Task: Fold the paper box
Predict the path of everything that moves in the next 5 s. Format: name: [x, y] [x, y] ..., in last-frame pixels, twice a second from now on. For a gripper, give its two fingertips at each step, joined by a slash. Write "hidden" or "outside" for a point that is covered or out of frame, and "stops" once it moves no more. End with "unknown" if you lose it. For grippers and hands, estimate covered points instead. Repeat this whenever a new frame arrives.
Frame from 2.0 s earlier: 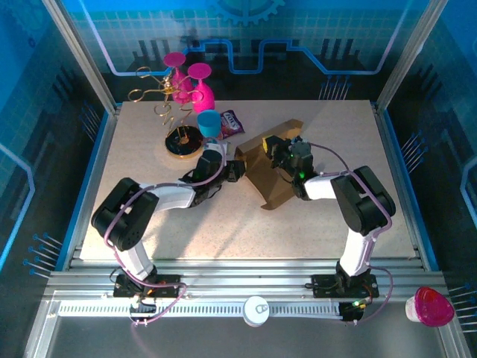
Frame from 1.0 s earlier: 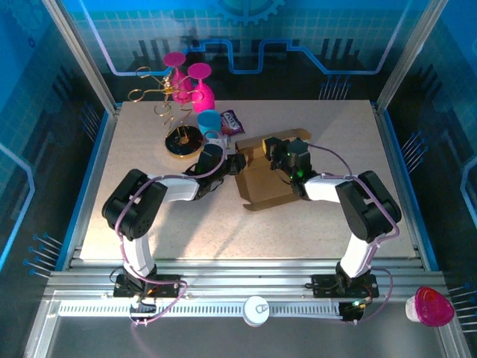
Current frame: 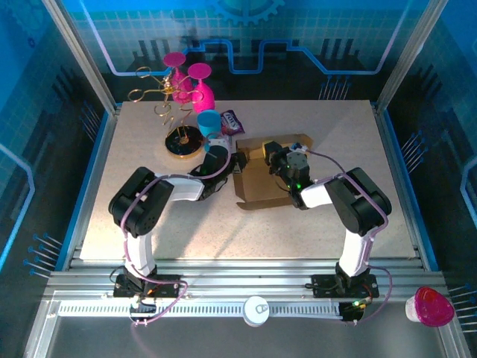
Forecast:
robot's left gripper: [236, 156]/[243, 156] [238, 155]/[240, 154] [238, 154]/[245, 153] [240, 154]/[241, 154] [234, 157]/[235, 157] [227, 154]/[229, 153] [226, 155]/[227, 155] [228, 156]/[229, 156] [228, 154]/[230, 154] [230, 146]/[231, 146] [230, 144]/[232, 143]
robot's right gripper: [264, 143]/[264, 144] [263, 144]/[263, 144] [264, 144]/[264, 144] [263, 142]/[263, 142] [274, 132]/[277, 146] [312, 120]/[318, 129] [291, 117]/[298, 125] [283, 123]/[290, 130] [286, 127]/[286, 127] [305, 136]/[309, 142] [311, 157]/[317, 165]

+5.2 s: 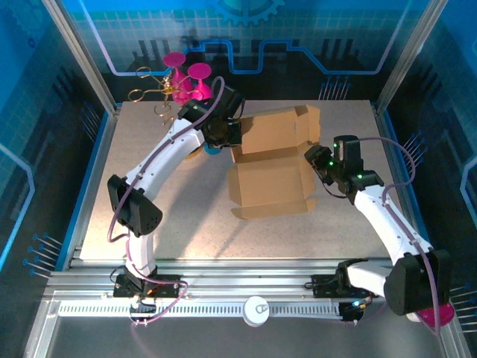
brown cardboard box: [273, 161] [273, 160] [269, 160] [267, 156] [266, 152] [264, 152] stops
robot's left gripper: [231, 142]/[232, 142] [231, 143]/[232, 143] [229, 142]/[231, 142] [229, 140]/[230, 140] [226, 138]/[228, 137] stops
robot's right gripper: [308, 155]/[315, 165] [302, 146]/[311, 158] [293, 149]/[300, 157] [291, 144]/[302, 150] [329, 111]/[336, 114] [319, 118]/[321, 119] [305, 118]/[306, 118] [295, 120]/[296, 119] [287, 122]/[292, 119] [306, 115]/[312, 112] [303, 119]/[306, 118]

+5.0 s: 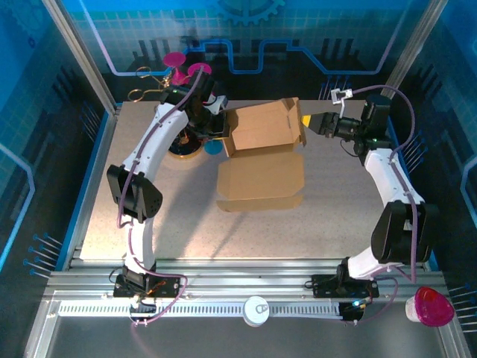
brown cardboard box: [262, 152] [261, 152] [260, 152] [263, 154] [264, 154] [268, 154] [268, 157] [271, 156] stops
robot's right gripper: [302, 119]/[304, 119] [293, 119]/[294, 118] [285, 121]/[290, 118] [282, 124]/[291, 120] [286, 121]/[289, 119] [290, 118]/[291, 117] [291, 123]/[292, 123] [290, 125]/[295, 124] [289, 125]/[294, 124] [296, 123]/[297, 123] [298, 119]/[299, 119]

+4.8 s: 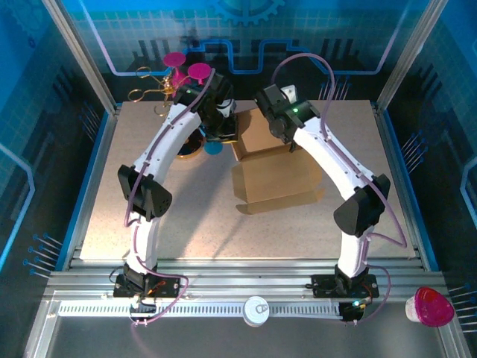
brown cardboard box: [274, 156] [273, 156] [265, 159] [254, 163] [255, 163] [265, 162] [292, 160] [286, 162] [279, 165] [269, 166] [258, 173]
robot's left gripper: [233, 141]/[234, 141] [233, 141]/[234, 141] [229, 142]/[230, 141] [222, 141]/[223, 141] [213, 141]/[228, 141] [213, 136]/[233, 133] [205, 162]/[220, 154] [237, 181]/[253, 171] [246, 176]/[252, 173] [238, 161]/[238, 161] [234, 151]/[235, 151]
robot's right gripper: [298, 121]/[299, 121] [296, 120]/[297, 119] [292, 123]/[293, 123] [287, 132]/[288, 132] [287, 132]/[288, 132] [296, 135]/[297, 135] [338, 161]/[339, 162] [333, 171]/[334, 172] [329, 173]/[329, 174] [310, 159]/[329, 180] [289, 144]/[305, 144]

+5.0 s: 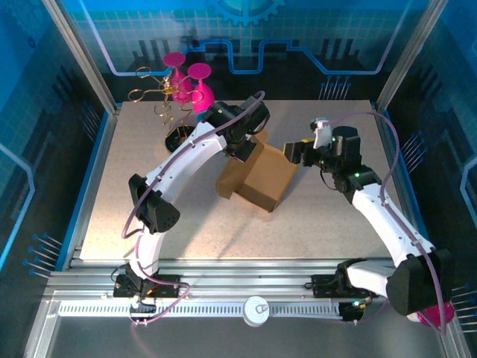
brown cardboard box: [258, 173] [252, 183] [253, 184] [254, 181] [255, 176] [256, 172] [255, 170] [253, 169] [250, 166] [247, 176] [250, 184]
robot's left gripper: [235, 152]/[235, 152] [233, 159]/[233, 159] [238, 160]/[239, 161] [236, 155]/[242, 161] [199, 163]/[215, 167] [205, 158]/[222, 163] [210, 144]/[224, 150] [222, 150]/[222, 150] [221, 151]/[221, 151] [219, 161]/[220, 161] [221, 172]/[221, 172]
robot's right gripper: [286, 145]/[302, 142] [273, 152]/[286, 137] [266, 150]/[271, 142] [268, 147]/[268, 146] [288, 150]/[288, 150] [290, 152]/[291, 152] [288, 153]/[288, 153] [287, 150]/[287, 150] [279, 152]/[280, 152] [277, 159]/[277, 159] [280, 166]/[280, 166]

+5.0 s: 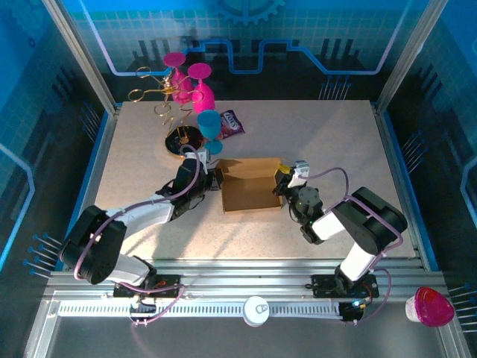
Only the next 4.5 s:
brown cardboard box: [250, 184] [251, 183] [252, 187] [255, 193] [257, 195] [256, 193] [256, 192] [260, 190] [268, 187] [271, 187]
robot's left gripper: [221, 172]/[221, 172] [221, 178]/[221, 178] [222, 180]/[222, 180] [226, 188]/[226, 188] [227, 190]/[228, 190] [227, 190]/[228, 190] [227, 190]/[227, 190] [213, 199]/[227, 200] [203, 197]/[212, 192] [233, 195]/[243, 188]
robot's right gripper: [280, 166]/[280, 166] [279, 165]/[279, 165] [280, 169]/[280, 169] [283, 176]/[295, 177] [292, 193]/[306, 199] [274, 171]/[284, 185] [261, 172]/[265, 182] [273, 189]/[273, 189] [282, 198]/[282, 198] [285, 196]/[285, 197]

